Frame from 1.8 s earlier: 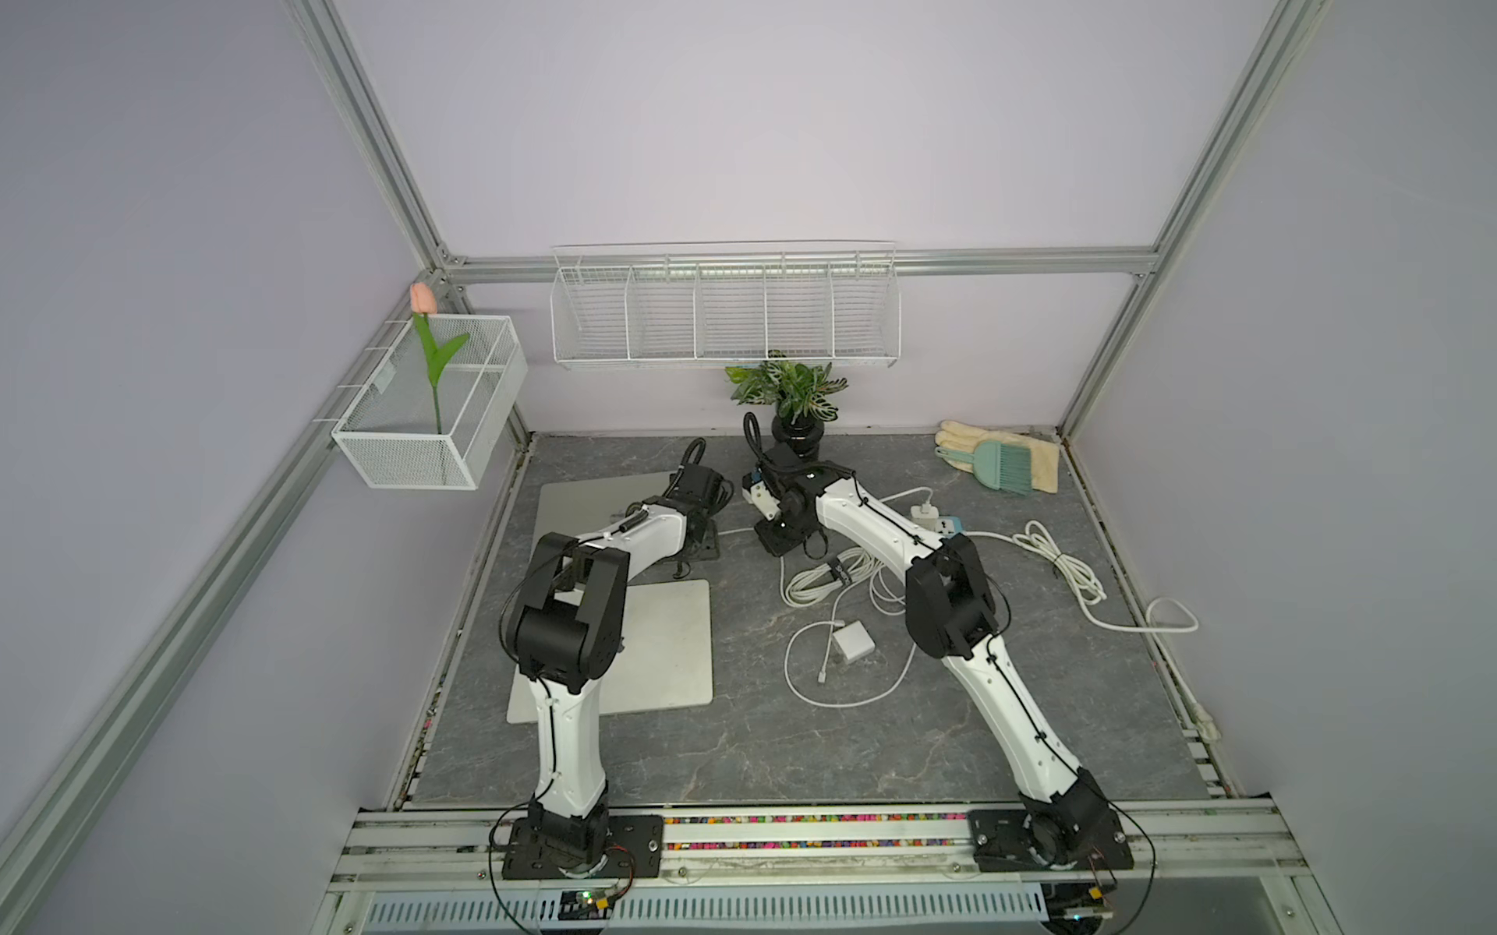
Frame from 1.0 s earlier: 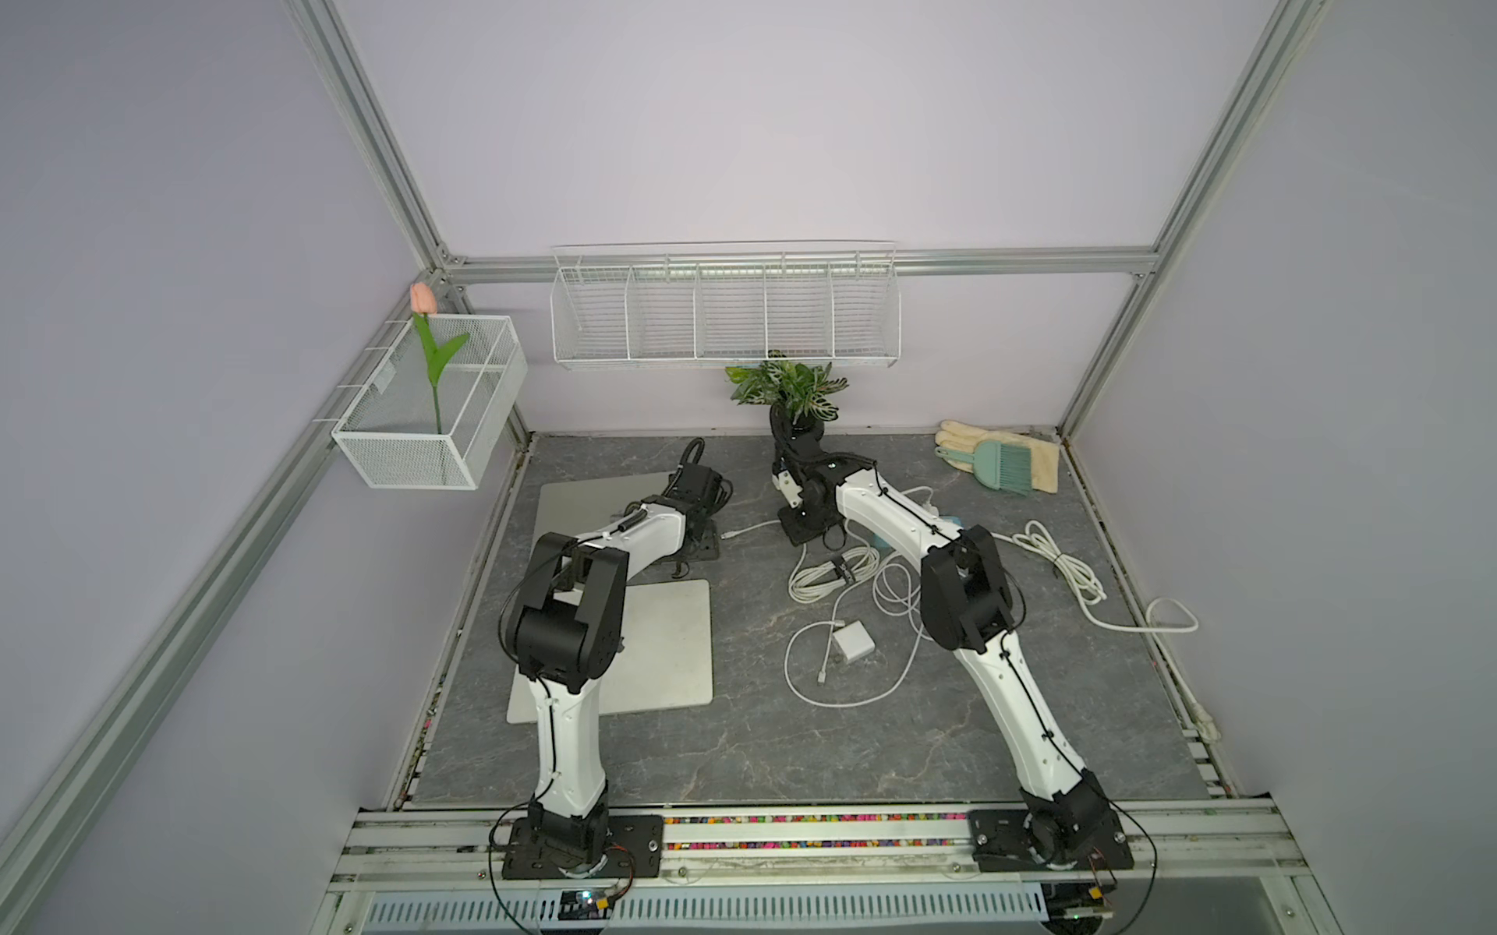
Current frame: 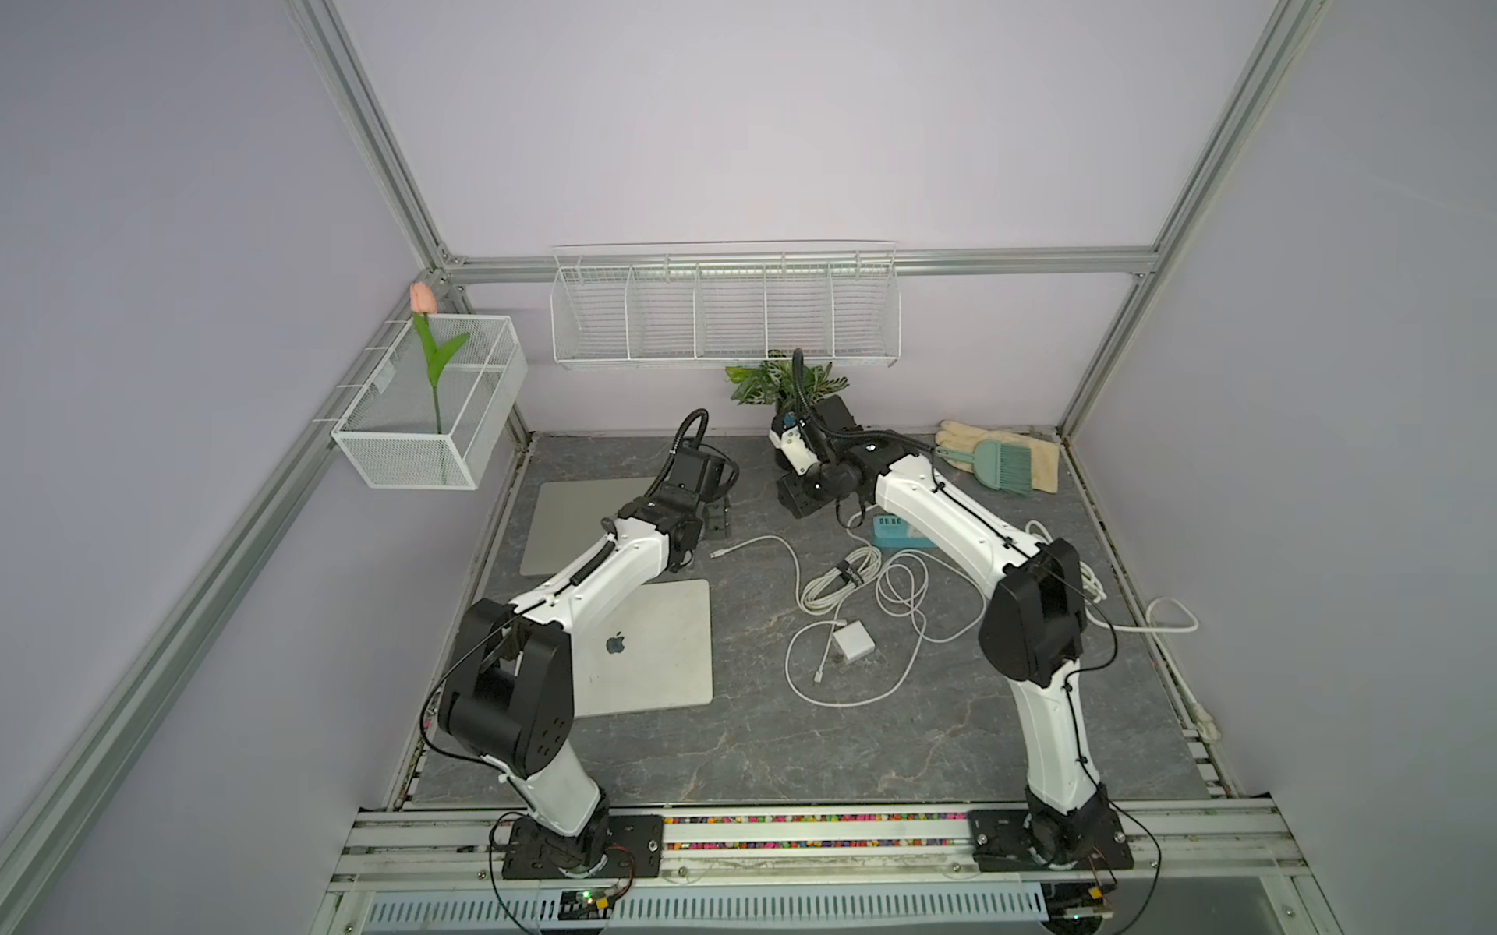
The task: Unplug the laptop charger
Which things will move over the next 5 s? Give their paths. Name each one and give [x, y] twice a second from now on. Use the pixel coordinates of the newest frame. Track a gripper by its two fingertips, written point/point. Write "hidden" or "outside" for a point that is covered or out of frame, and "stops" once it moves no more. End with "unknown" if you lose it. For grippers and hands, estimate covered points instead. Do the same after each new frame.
robot's left gripper: [674, 513]/[717, 512] [820, 413]/[864, 433] [926, 444]/[957, 474] [928, 469]/[957, 506] [934, 483]/[952, 508] [936, 497]/[937, 499] stops
robot's right gripper: [782, 499]/[807, 485] [870, 459]/[900, 452] [966, 476]/[997, 480] [959, 507]/[988, 512] [952, 512]/[980, 517] [949, 507]/[978, 512] [936, 513]/[964, 519] stops

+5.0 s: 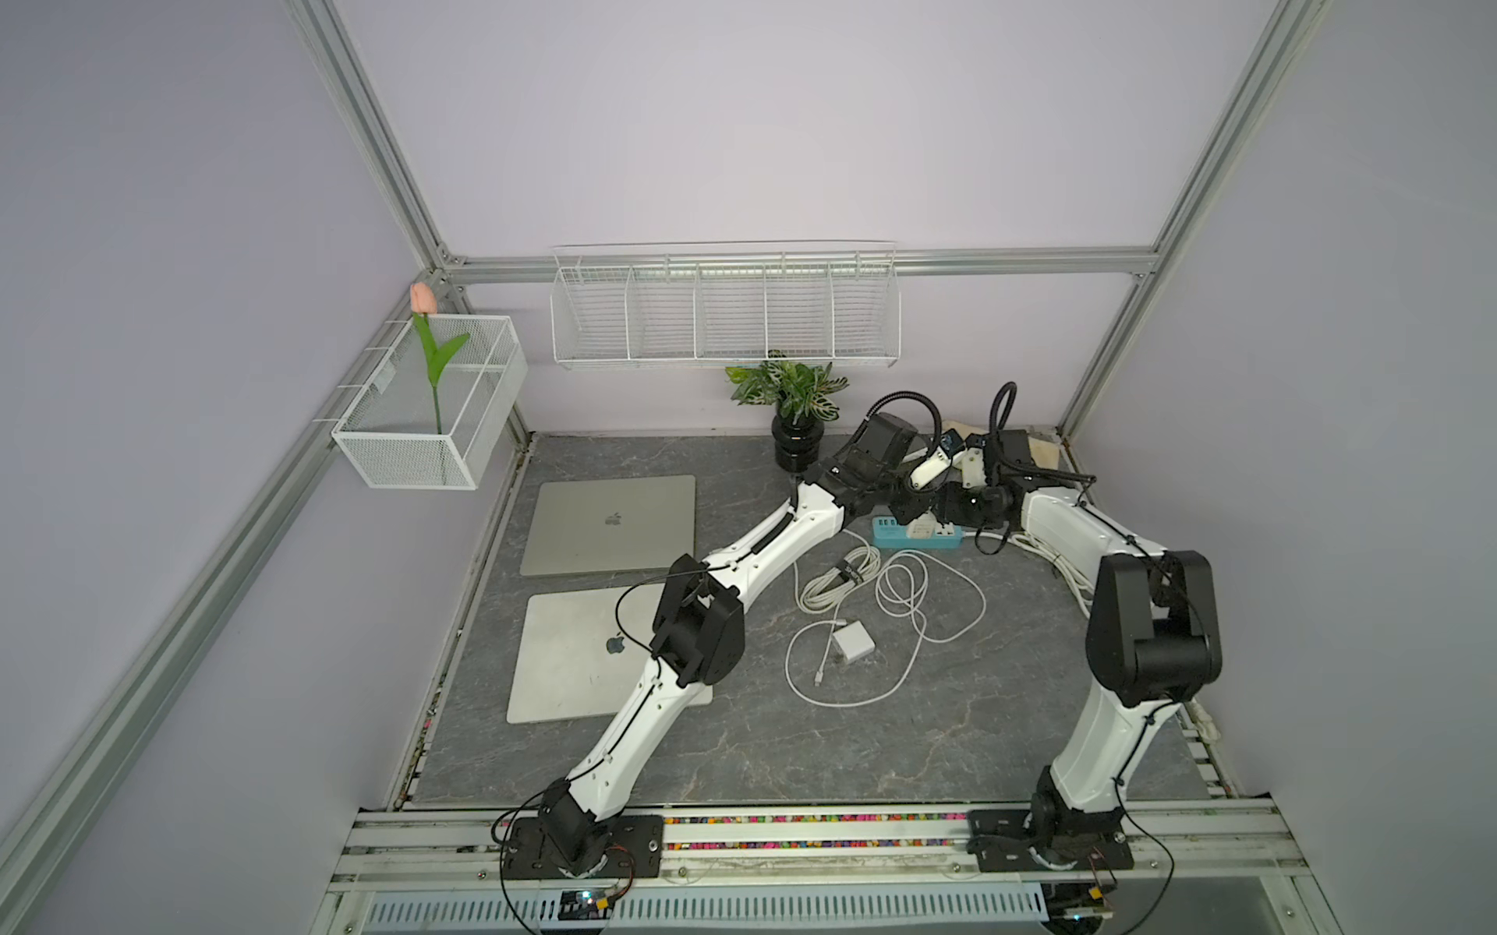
white charger brick: [922, 521] [922, 521] [922, 521] [922, 524] [924, 526] [920, 528] [922, 526] [877, 503] [840, 514] [833, 507] [830, 505]
robot's left gripper: [937, 489]/[938, 490] [939, 467]/[940, 468] [841, 502]/[843, 503] [807, 510]/[829, 522] [769, 480]/[809, 497] [733, 503]/[777, 516] [732, 505]/[775, 517] [723, 510]/[766, 520] [712, 524]/[755, 533] [710, 524]/[754, 533] [613, 514]/[667, 504]
robot's right gripper: [933, 509]/[958, 512] [933, 508]/[958, 512] [935, 512]/[962, 516] [915, 521]/[950, 522] [908, 513]/[940, 513] [904, 518]/[929, 518] [906, 515]/[932, 513] [870, 493]/[894, 489] [831, 506]/[853, 503] [822, 489]/[856, 484] [850, 505]/[889, 496]

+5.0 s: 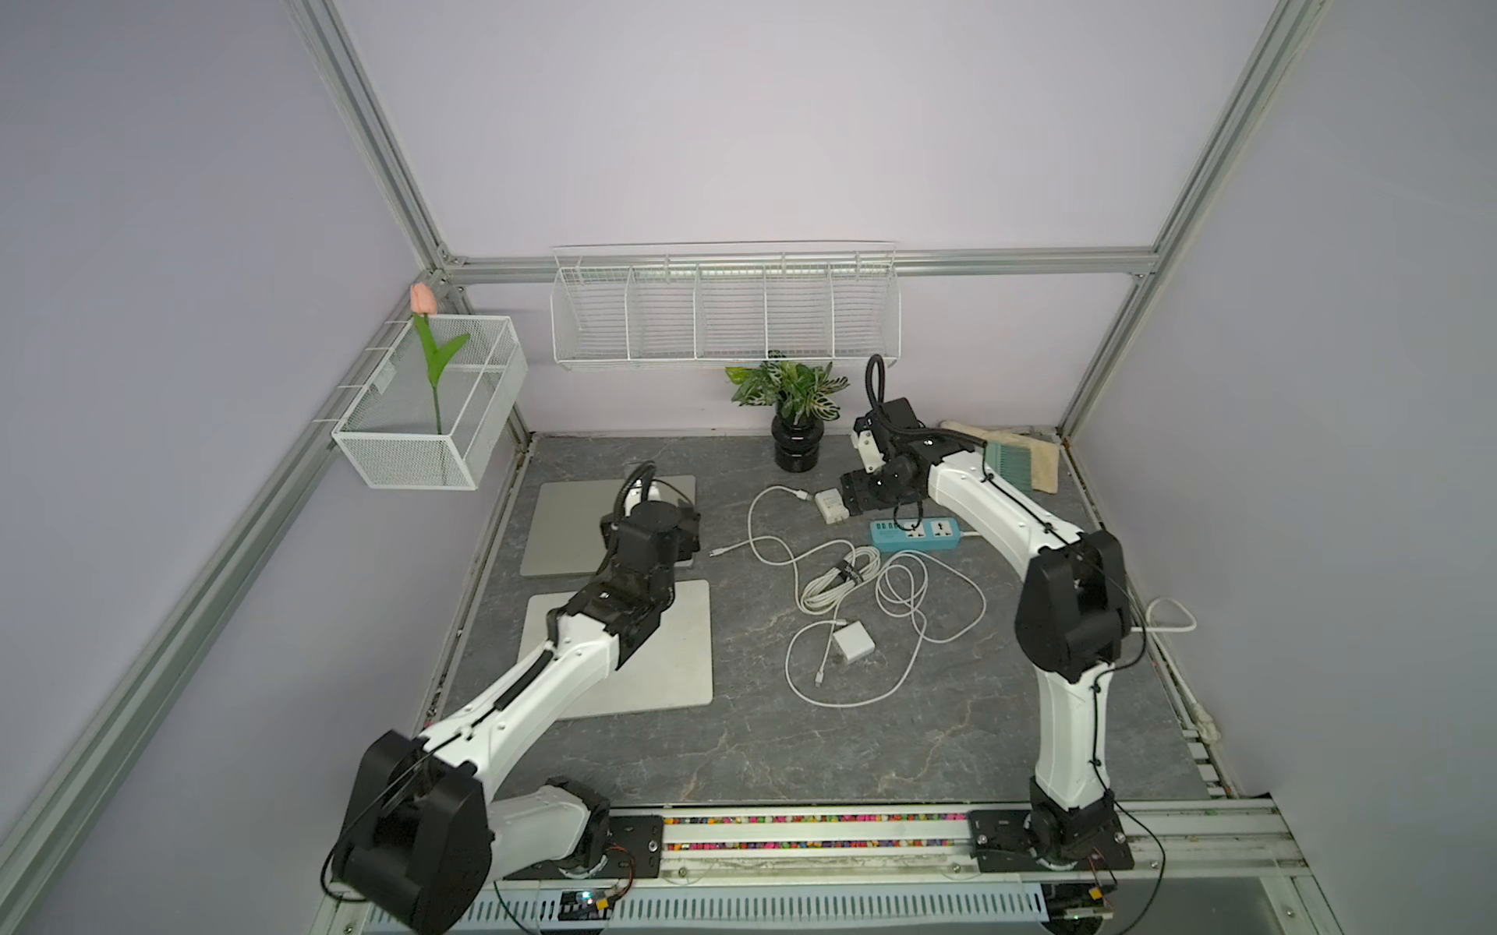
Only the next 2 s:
robot's left gripper: [627, 511]/[679, 504] [524, 617]/[586, 589] [548, 583]/[608, 565] [556, 559]/[614, 543] [554, 561]/[611, 545]
robot's right gripper: [846, 501]/[883, 493] [950, 580]/[1008, 579] [975, 575]/[1025, 577] [972, 560]/[1022, 560] [966, 564]/[1015, 560]

